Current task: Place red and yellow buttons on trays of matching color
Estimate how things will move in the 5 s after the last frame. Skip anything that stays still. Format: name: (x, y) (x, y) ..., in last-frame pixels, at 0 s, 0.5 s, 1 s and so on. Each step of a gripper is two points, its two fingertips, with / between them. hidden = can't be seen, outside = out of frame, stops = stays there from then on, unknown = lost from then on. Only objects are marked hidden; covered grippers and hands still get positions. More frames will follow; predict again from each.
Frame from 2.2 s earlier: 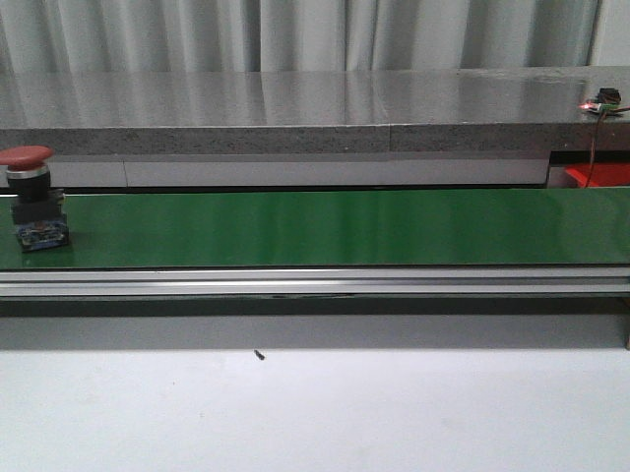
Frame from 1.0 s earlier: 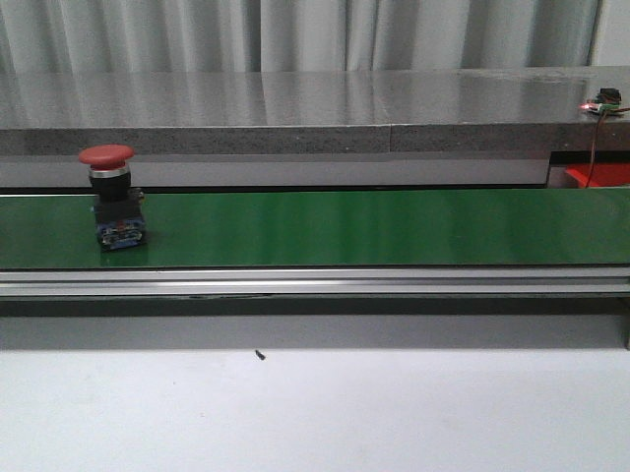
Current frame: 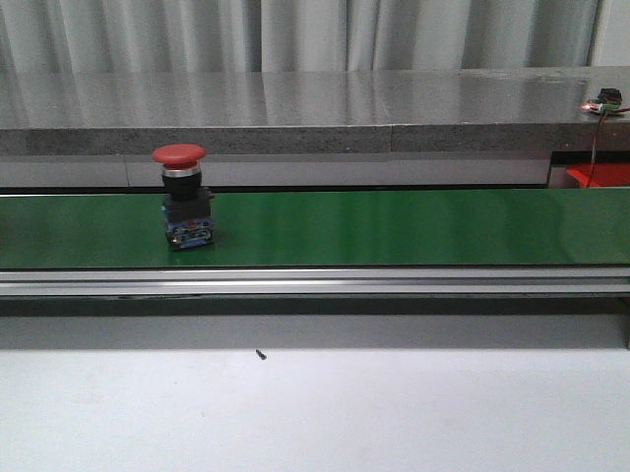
red push button: (185, 197) (218, 197) (252, 197) (284, 196) (317, 196) (351, 195) (383, 189) (535, 124) hidden hidden hidden
yellow push button: hidden hidden (0, 190) (16, 186) (36, 184) (67, 183) (98, 183) (130, 182) (163, 182) (198, 182) (230, 182)
robot's right gripper: outside outside outside (597, 30)/(623, 35) (386, 69)/(438, 73) (333, 144)/(384, 140) (359, 190)/(391, 185) (502, 95)/(537, 93) outside outside outside

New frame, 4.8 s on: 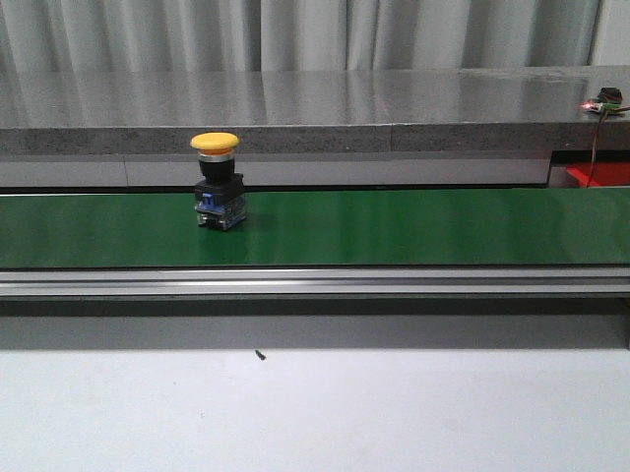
yellow push button: (219, 182) (247, 181) (276, 181) (307, 181) (341, 180) (378, 180) (408, 168) (438, 157) (463, 147) hidden hidden
robot's right gripper: outside outside outside outside outside (516, 128)/(563, 114) (450, 176)/(491, 163) (427, 181)/(452, 174) (465, 122)/(492, 118) outside outside

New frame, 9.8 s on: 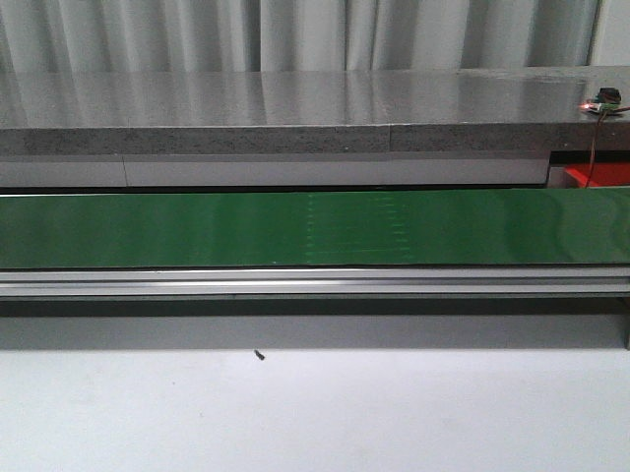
red push button: hidden hidden hidden hidden hidden hidden hidden hidden hidden (19, 189) (35, 189)

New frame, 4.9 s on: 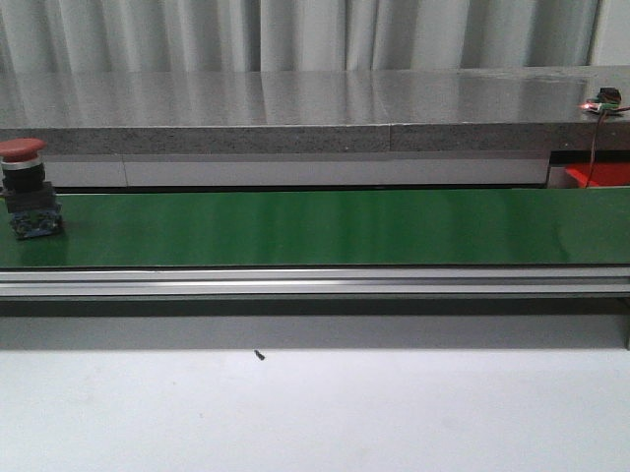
red push button: (29, 189) (63, 188) (98, 188) (136, 188) (174, 187) (216, 187) (250, 187) (285, 186) (323, 185) (360, 185) (398, 184)
robot's right gripper: outside outside outside outside outside outside outside outside (576, 25)/(611, 28) (413, 87)/(468, 96) (381, 150)/(435, 158)

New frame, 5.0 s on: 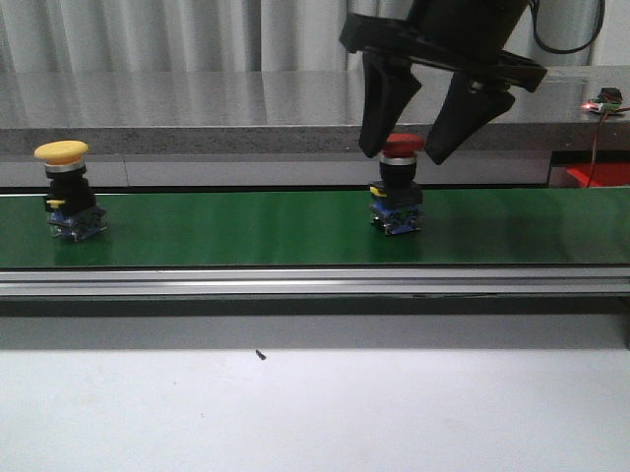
red push button: (398, 184) (505, 130) (612, 77) hidden hidden hidden hidden hidden hidden hidden hidden
yellow push button: (71, 191) (107, 190) (144, 190) (182, 189) (220, 189) (257, 189) (294, 189) (331, 188) (369, 188) (408, 187) (447, 186)
robot's right gripper: (381, 150)/(435, 158) (400, 152)/(437, 154) (583, 45)/(623, 51) outside outside (628, 162)/outside (621, 159)/outside outside (615, 70)/outside (543, 114)/(589, 113) (492, 172)/(530, 168)

